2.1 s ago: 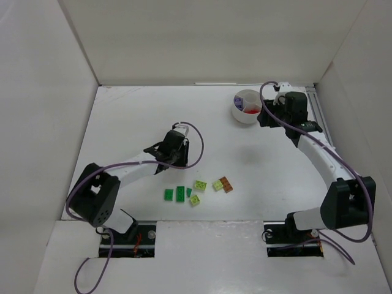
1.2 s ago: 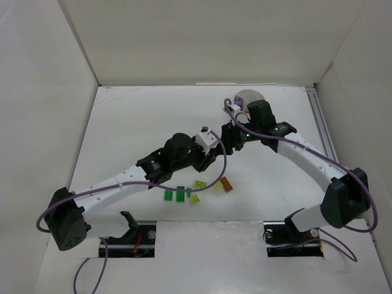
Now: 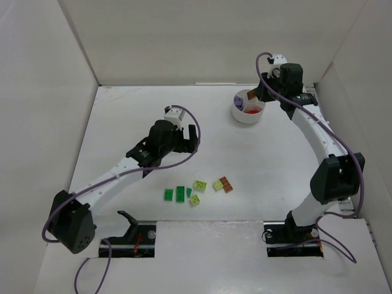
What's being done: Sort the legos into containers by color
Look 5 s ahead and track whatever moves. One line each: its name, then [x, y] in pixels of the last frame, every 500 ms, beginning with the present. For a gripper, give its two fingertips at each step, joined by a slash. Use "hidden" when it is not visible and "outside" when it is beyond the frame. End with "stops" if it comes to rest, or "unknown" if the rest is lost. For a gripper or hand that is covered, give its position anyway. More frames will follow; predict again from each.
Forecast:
robot's left gripper: [178, 137]/[199, 141] [179, 138]/[199, 140] [188, 142]/[206, 147] [217, 163]/[231, 179] [218, 171]/[232, 187] [222, 179]/[233, 193] [225, 176]/[233, 187] [230, 159]/[238, 171] [232, 159]/[240, 172] [231, 156]/[239, 169] [229, 153]/[240, 169]
robot's right gripper: [255, 92]/[257, 92] [256, 90]/[258, 90] [253, 92]/[260, 91] [263, 109]/[273, 108] [275, 122]/[288, 121] [275, 125]/[289, 124] [274, 128]/[288, 127] [248, 151]/[256, 148] [235, 159]/[242, 155] [230, 160]/[233, 158] [230, 159]/[231, 158]

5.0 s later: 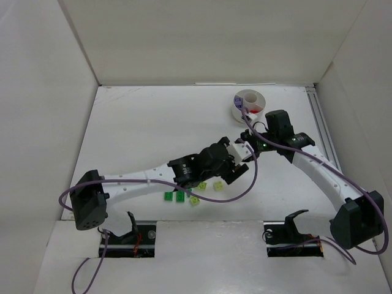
long brown lego brick: hidden [244, 143] [247, 104] [249, 88] [249, 89] [250, 95] hidden [251, 101] [251, 101] hidden hidden
robot's left gripper: [229, 153]/[240, 169] [219, 141]/[237, 158] [175, 127]/[196, 130] [172, 130]/[191, 132] [172, 130]/[192, 131] [173, 131]/[192, 132] [168, 149]/[187, 145] [158, 176]/[175, 164] [152, 179]/[169, 165] [152, 178]/[169, 165] [167, 167]/[186, 162]
robot's right gripper: [230, 159]/[231, 158] [241, 139]/[243, 138] [248, 89]/[250, 88] [246, 86]/[248, 85] [249, 86]/[251, 84] [248, 91]/[253, 88] [238, 99]/[255, 91] [215, 170]/[231, 159] [212, 192]/[226, 181] [217, 186]/[223, 182] [244, 114]/[251, 113]

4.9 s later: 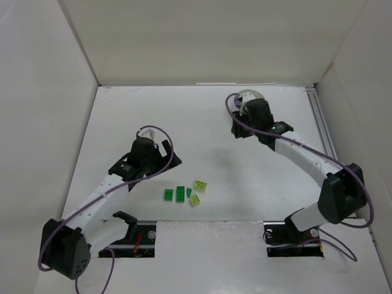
wide lime lego brick: [200, 185] [200, 185] [200, 185] [200, 185] [199, 185] hidden hidden hidden hidden [274, 100] [284, 96]
robot's left gripper: [162, 169]/[181, 161] [188, 159]/[207, 162] [192, 167]/[211, 174] [193, 172]/[212, 180] [195, 180]/[208, 185] [198, 183]/[207, 186] [229, 125]/[239, 128] [251, 88]/[259, 94] [260, 87]/[268, 93] [255, 87]/[264, 93] [247, 76]/[263, 86]
robot's right gripper: [233, 130]/[239, 128] [266, 93]/[273, 93] [259, 98]/[267, 98] [259, 101]/[270, 101] [267, 109]/[279, 108] [272, 111]/[286, 111] [292, 118]/[315, 124] [297, 130]/[319, 139] [292, 134]/[314, 141] [287, 137]/[309, 144] [281, 134]/[302, 140]

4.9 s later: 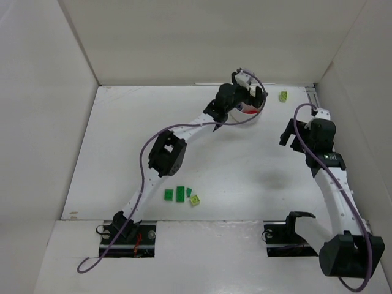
wide lime lego brick: [284, 96] [285, 94] [285, 94] [285, 94] hidden hidden hidden [264, 88] [259, 100] [259, 103] [259, 103]
robot's left gripper: [250, 82]/[266, 92] [189, 50]/[212, 54] [155, 91]/[176, 87] [151, 94]/[171, 90] [148, 94]/[168, 89] [146, 94]/[165, 89] [150, 100]/[168, 94] [151, 107]/[168, 101] [151, 111]/[169, 105] [150, 129]/[168, 120] [136, 163]/[152, 147]
robot's right gripper: [282, 136]/[303, 141] [284, 96]/[304, 102] [279, 86]/[295, 93] [278, 87]/[293, 95] [279, 91]/[291, 99] [283, 93]/[289, 97] [277, 87]/[283, 88] [260, 94]/[266, 93] [254, 97]/[264, 96] [235, 114]/[252, 105] [192, 201]/[202, 182]

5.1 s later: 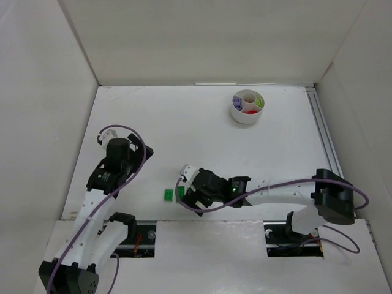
robot's left gripper: [135, 164]/[151, 149] [134, 166]/[150, 151] [140, 163]/[157, 150] [151, 144]/[169, 136] [156, 130]/[174, 123] [159, 130]/[177, 124] [157, 151]/[174, 141] [148, 174]/[165, 159] [148, 175]/[164, 161] stops
robot's right gripper: [191, 205]/[202, 187] [191, 202]/[197, 194] [200, 177]/[205, 172] [254, 99]/[260, 98] [258, 95]/[264, 95] [255, 97]/[266, 97] [238, 115]/[255, 107] [198, 188]/[206, 171] [193, 201]/[196, 186] [188, 197]/[191, 185] [188, 193]/[190, 186]

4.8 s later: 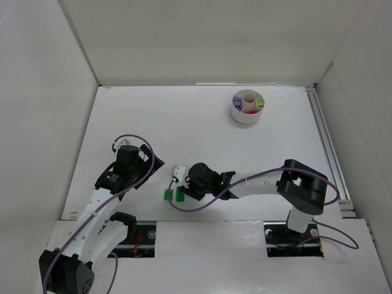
short green lego brick: [168, 195] [168, 195] [168, 195] [168, 195] [168, 195] [168, 195] [168, 195] [168, 195] [168, 195] [178, 179] [198, 137]
robot's left gripper: [147, 177]/[163, 162] [147, 177]/[163, 162] [151, 163]/[169, 152] [157, 153]/[175, 145] [159, 150]/[178, 143] [163, 170]/[182, 163] [161, 193]/[176, 183] [159, 199]/[171, 191] [164, 195]/[172, 191] [172, 185]/[178, 182] [196, 137]/[200, 134]
robot's right gripper: [188, 194]/[190, 187] [186, 185]/[188, 178] [224, 110]/[229, 106] [240, 91]/[246, 88] [243, 93]/[251, 89] [242, 98]/[254, 92] [233, 127]/[245, 119] [236, 131]/[249, 124] [237, 132]/[251, 125] [233, 142]/[246, 133] [209, 156]/[220, 138]

